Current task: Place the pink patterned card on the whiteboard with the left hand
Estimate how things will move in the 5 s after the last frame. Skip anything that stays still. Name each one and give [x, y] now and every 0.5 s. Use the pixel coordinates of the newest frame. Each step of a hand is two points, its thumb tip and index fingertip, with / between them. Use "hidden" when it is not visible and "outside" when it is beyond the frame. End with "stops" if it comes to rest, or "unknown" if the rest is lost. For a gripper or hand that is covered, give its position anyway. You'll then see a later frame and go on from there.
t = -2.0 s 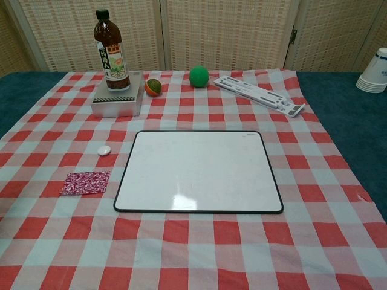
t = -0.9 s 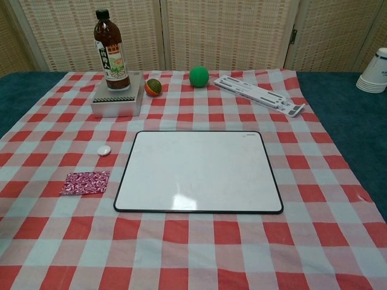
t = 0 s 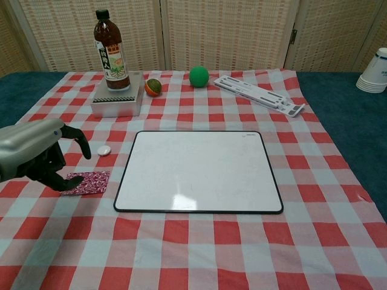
pink patterned card: [86, 183] [86, 183] [86, 183] [86, 183] [86, 182] [85, 181] [102, 169] [143, 158] [184, 161] stops
left robot hand: [82, 178]/[88, 158] [85, 187]/[91, 164] [88, 192]/[95, 163] [86, 193]/[93, 165] [85, 194]/[91, 168] [84, 193]/[89, 168] [100, 181]/[105, 158] [140, 170]/[146, 147] [181, 173]/[186, 150] [183, 171]/[190, 139] [165, 153]/[170, 117]

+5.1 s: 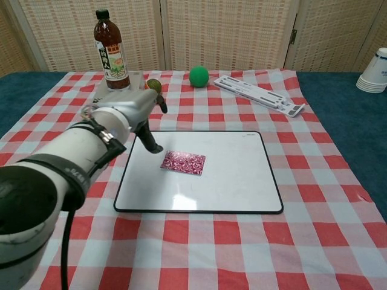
round white magnet: hidden [104, 150] [104, 150] [104, 150] [104, 150] [115, 146] [144, 145] [174, 154] [186, 154] [189, 157] [187, 161]
left robot hand: [161, 149]/[165, 112] [103, 149]/[106, 131] [107, 152]/[109, 139] [106, 155]/[108, 142] [106, 156]/[108, 143] [117, 153]/[118, 140] [145, 153]/[148, 139] [173, 163]/[177, 148] [184, 165]/[188, 148] [187, 167]/[191, 151] [181, 170]/[189, 147]

